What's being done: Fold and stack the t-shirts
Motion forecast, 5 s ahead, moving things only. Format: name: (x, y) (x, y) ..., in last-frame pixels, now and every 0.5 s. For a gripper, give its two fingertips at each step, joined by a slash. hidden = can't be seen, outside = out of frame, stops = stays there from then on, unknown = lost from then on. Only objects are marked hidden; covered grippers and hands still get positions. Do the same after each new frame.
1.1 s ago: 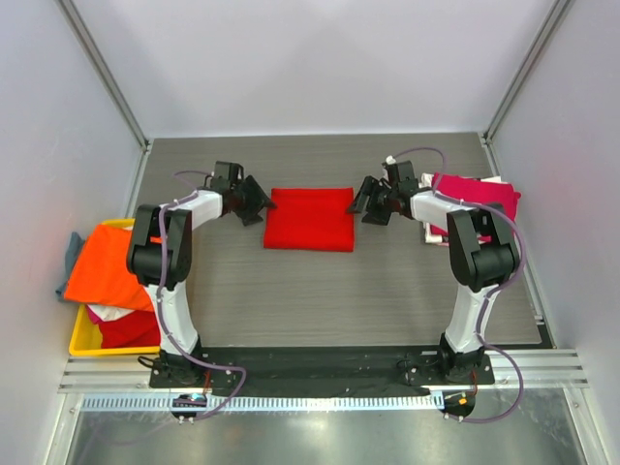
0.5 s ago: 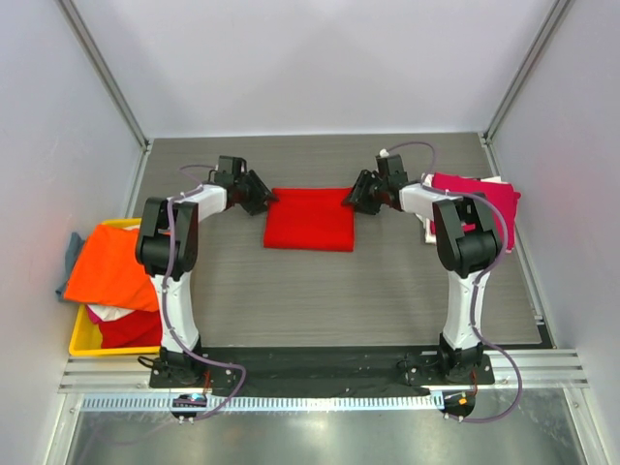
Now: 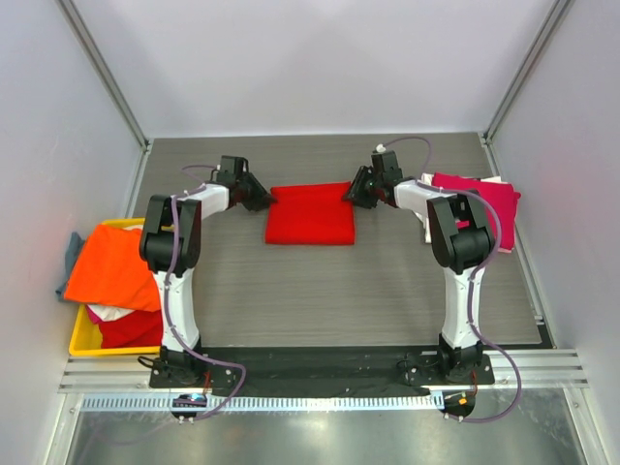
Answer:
folded red t-shirt: (311, 214) (317, 206) (341, 193) (423, 190) (473, 204) (479, 205) (479, 205) (475, 207) stops
robot's left gripper: (274, 203)/(276, 201) (278, 199)/(278, 199) (301, 176)/(301, 176) (386, 159)/(386, 159) (442, 189)/(443, 189) (453, 174)/(454, 174) (448, 175)/(449, 175) (432, 183)/(432, 183) (408, 176)/(419, 168) (421, 162)/(429, 157) (397, 175)/(406, 172)
robot's right gripper: (344, 199)/(351, 203) (347, 199)/(347, 199) (378, 170)/(379, 170) (478, 173)/(478, 174) (539, 202)/(539, 202) (538, 206)/(538, 207) (532, 201)/(532, 201) (521, 195)/(522, 196) (512, 185)/(525, 202) (539, 176)/(539, 176) (520, 204)/(520, 204)

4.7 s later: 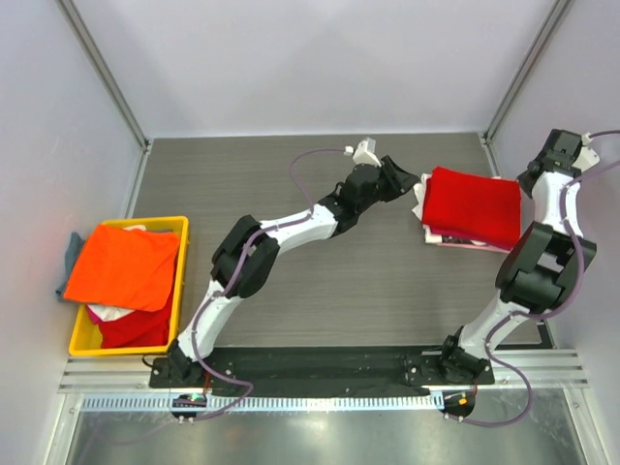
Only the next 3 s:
robot's left gripper: (408, 180)/(417, 176) (394, 172)/(403, 169) (350, 175)/(363, 172) (260, 210)/(279, 204) (221, 256)/(251, 251) (204, 264)/(232, 255) unknown
robot's right gripper: (529, 191)/(529, 191) (522, 207)/(522, 207) (499, 177)/(499, 177) (408, 198)/(408, 198) (375, 245)/(408, 245) (374, 248)/(406, 249) unknown

